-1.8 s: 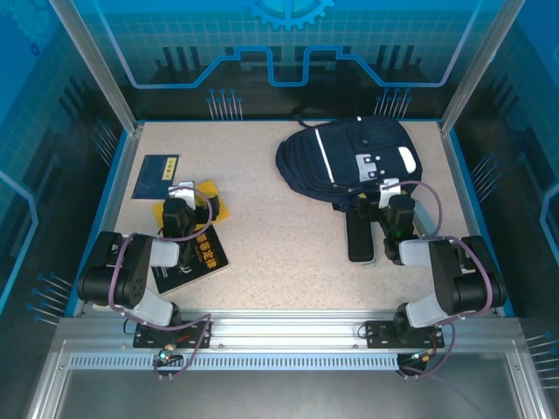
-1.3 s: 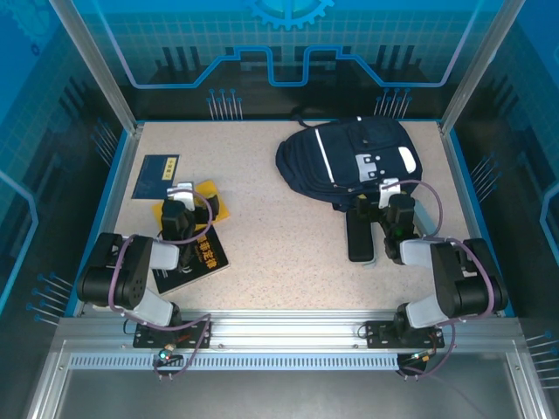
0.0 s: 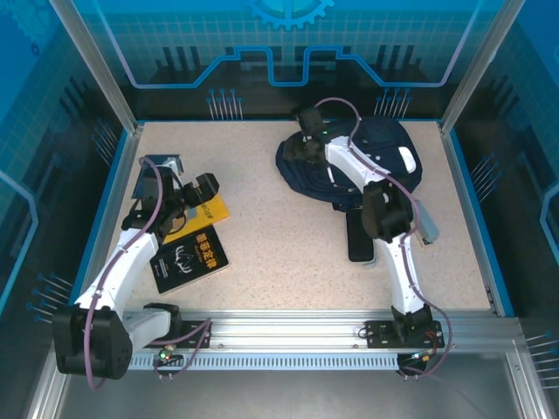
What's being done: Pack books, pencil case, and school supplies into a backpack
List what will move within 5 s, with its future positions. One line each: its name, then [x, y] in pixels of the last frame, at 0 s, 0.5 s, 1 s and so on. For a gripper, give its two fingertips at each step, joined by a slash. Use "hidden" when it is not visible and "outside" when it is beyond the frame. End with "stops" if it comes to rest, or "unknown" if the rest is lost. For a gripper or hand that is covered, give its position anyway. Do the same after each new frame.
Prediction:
navy backpack: [349, 161] [323, 186] [312, 200] [309, 201] [291, 194] [275, 189] [276, 189] [275, 187] [274, 184] stops
black pencil case: [360, 235] [366, 257] [372, 267] stops
left gripper: [216, 180]/[216, 187] [227, 182]/[227, 189] [257, 183]/[257, 190] [284, 190]/[283, 197] [283, 194]/[282, 201] [289, 204]/[287, 209] [310, 219]/[305, 222] [310, 221]/[306, 223] [303, 213]/[301, 215] [282, 203]/[279, 205] [273, 201]/[270, 202]
right gripper: [284, 151]/[286, 156] [266, 204]/[268, 208] [280, 223]/[282, 227] [307, 217]/[310, 222] [309, 199]/[311, 204] [315, 191]/[317, 197] [337, 201]/[339, 207] [341, 200]/[342, 207] [338, 199]/[340, 206] [326, 194]/[328, 200] [318, 189]/[319, 194]

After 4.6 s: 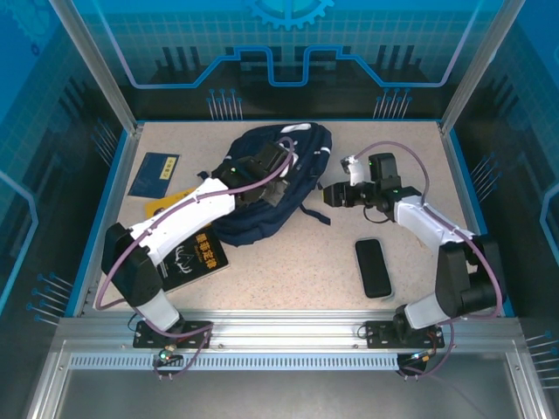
navy backpack: [271, 182] [270, 182] [273, 182] [276, 182] [280, 181] [284, 179] [289, 178] [290, 176] [290, 177] [288, 182] [281, 182]
left gripper: [277, 202]/[274, 203] [272, 200]/[269, 202] [277, 198]/[274, 200] [287, 194]/[284, 196] [293, 194]/[289, 197] [296, 197]/[291, 201] [299, 201]/[293, 206] [296, 195]/[292, 199] [292, 195]/[288, 197] [287, 199]/[284, 202] [282, 202]/[278, 206]
right gripper: [323, 193]/[325, 199] [316, 189]/[317, 193] [314, 197]/[315, 200] [303, 219]/[305, 223] [304, 224]/[306, 228] [318, 215]/[319, 219] [331, 206]/[332, 209] [307, 221]/[309, 224] [312, 212]/[319, 218] [316, 196]/[322, 203] [304, 189]/[307, 195]

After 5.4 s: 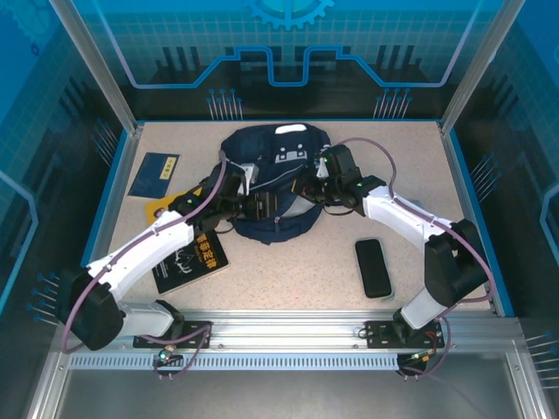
navy backpack: [275, 181] [272, 180] [272, 180] [281, 180] [291, 180] [296, 180] stops
left gripper: [277, 203]/[273, 209] [275, 222]/[270, 226] [273, 222]/[272, 225] [273, 222]/[272, 225] [279, 223]/[278, 226] [290, 225]/[289, 228] [276, 223]/[274, 226] [261, 206]/[259, 211] [252, 181]/[250, 187] [225, 215]/[221, 225] [219, 241]/[207, 253]
right gripper: [293, 186]/[293, 189] [285, 185]/[286, 189] [285, 185]/[286, 189] [305, 185]/[308, 190] [320, 189]/[327, 196] [319, 205]/[328, 213] [325, 208]/[330, 214] [319, 207]/[322, 211] [301, 206]/[305, 211] [290, 194]/[294, 204] [285, 196]/[290, 205]

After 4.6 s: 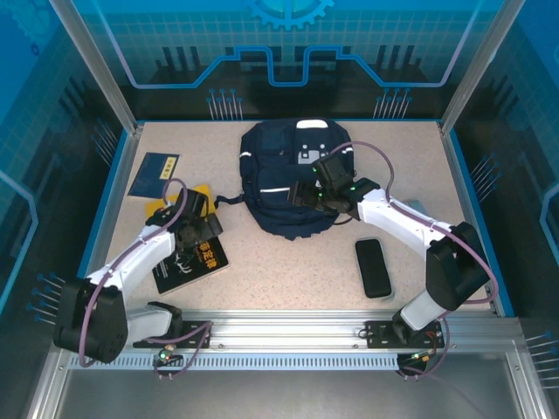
black book with orange title: [189, 259] [192, 258] [208, 250] [225, 242] [240, 252] [244, 258] stops
left gripper: [220, 224]/[216, 235] [219, 245]/[204, 258] [223, 231]/[212, 246] [227, 218]/[219, 234] [241, 238]/[222, 256] [237, 236]/[214, 258] [235, 237]/[213, 260] [234, 241]/[214, 263] [230, 248]/[215, 265] [230, 251]/[217, 266] [231, 253]/[219, 266]
right gripper: [289, 193]/[293, 203] [284, 196]/[289, 205] [269, 206]/[276, 213] [254, 216]/[262, 221] [259, 224]/[265, 227] [264, 232]/[270, 236] [259, 236]/[267, 242] [250, 236]/[261, 242] [239, 228]/[251, 234] [244, 230]/[254, 237] [248, 233]/[257, 240]

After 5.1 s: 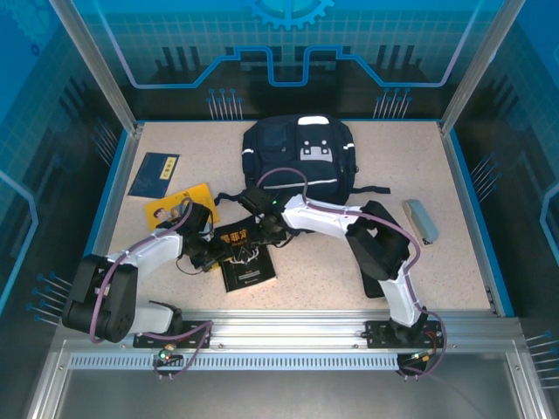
black book with orange title: [245, 254] [247, 251] [256, 242] [260, 236] [262, 234] [264, 231] [267, 226] [253, 224] [247, 198] [260, 162] [274, 147]
left gripper: [231, 254]/[219, 266] [233, 250]/[219, 264] [242, 233]/[219, 256] [249, 231]/[233, 253] [252, 230]/[239, 252] [252, 230]/[242, 247] [250, 230]/[245, 238] [238, 227]/[237, 232] [235, 202]/[234, 205] [250, 167]/[249, 171] [268, 152]/[267, 156]
right gripper: [249, 234]/[258, 240] [246, 226]/[253, 234] [262, 218]/[268, 228] [269, 215]/[272, 224] [272, 214]/[274, 223] [275, 211]/[277, 220] [279, 205]/[287, 217] [283, 204]/[296, 217] [286, 199]/[302, 215] [286, 187]/[300, 208] [287, 171]/[291, 195]

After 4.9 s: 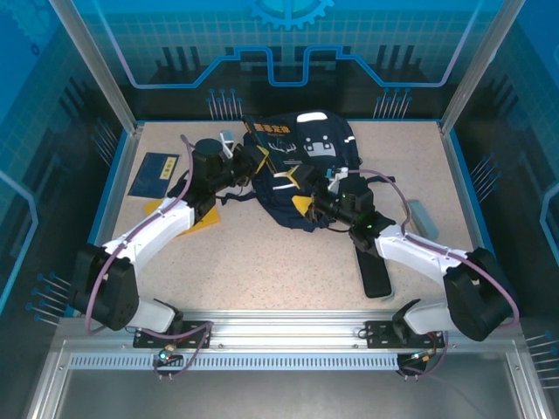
navy backpack: [301, 168] [301, 168] [301, 168] [301, 168] [301, 168] [301, 168] [301, 167] [301, 168] [304, 175] [308, 183] [307, 184]
black book with orange title: [274, 147] [273, 149] [278, 162] [315, 172] [384, 180] [385, 195] [378, 199] [375, 199] [359, 197] [332, 192] [304, 170]
left gripper: [268, 152]/[267, 155] [267, 155]/[266, 158] [259, 167]/[257, 178] [275, 181]/[272, 193] [320, 196]/[315, 201] [325, 199]/[317, 204] [319, 197]/[313, 201] [312, 186]/[309, 188] [311, 175]/[308, 177] [317, 178]/[314, 179] [314, 179]/[312, 181]
right gripper: [287, 174]/[293, 198] [285, 158]/[284, 181] [292, 168]/[293, 180] [325, 179]/[327, 184] [385, 191]/[386, 196] [391, 201]/[393, 205] [385, 205]/[387, 208] [385, 206]/[387, 209] [374, 203]/[376, 207] [349, 197]/[351, 200] [321, 180]/[322, 183]

